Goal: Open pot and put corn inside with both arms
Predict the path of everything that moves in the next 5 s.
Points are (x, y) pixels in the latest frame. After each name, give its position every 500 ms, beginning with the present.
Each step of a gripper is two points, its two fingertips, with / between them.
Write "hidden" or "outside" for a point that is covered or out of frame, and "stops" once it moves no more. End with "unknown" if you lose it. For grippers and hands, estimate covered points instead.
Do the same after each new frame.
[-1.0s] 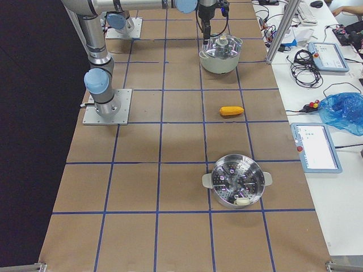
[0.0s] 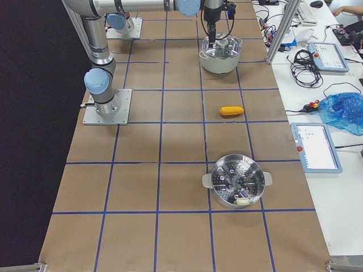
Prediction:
yellow corn cob: (231, 111) (231, 111) (231, 111) (231, 111) (231, 104) (229, 87) (227, 71) (226, 61) (226, 55) (225, 50) (224, 55)
glass pot lid: (222, 45) (222, 45) (222, 45) (222, 45) (222, 45) hidden hidden hidden hidden (218, 29) (218, 29)
left gripper: outside outside (224, 36)/(223, 32) (223, 41)/(223, 37) (222, 44)/(222, 40) outside outside outside outside outside outside
right gripper: (211, 47)/(211, 42) (227, 79)/(227, 75) (241, 109)/(241, 105) (236, 113)/(236, 108) (233, 108)/(232, 103) (230, 92)/(230, 86) (227, 75)/(227, 70) (226, 65)/(226, 60) (226, 58)/(226, 53) (226, 54)/(226, 49) (224, 56)/(224, 52)

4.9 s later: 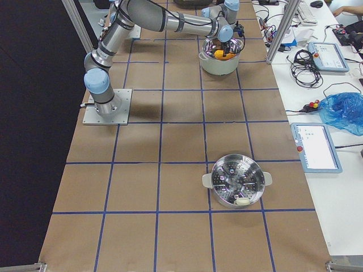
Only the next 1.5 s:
right gripper: (225, 57)/(225, 53) (218, 48)/(218, 44) (212, 41)/(212, 36) (202, 46)/(202, 41)

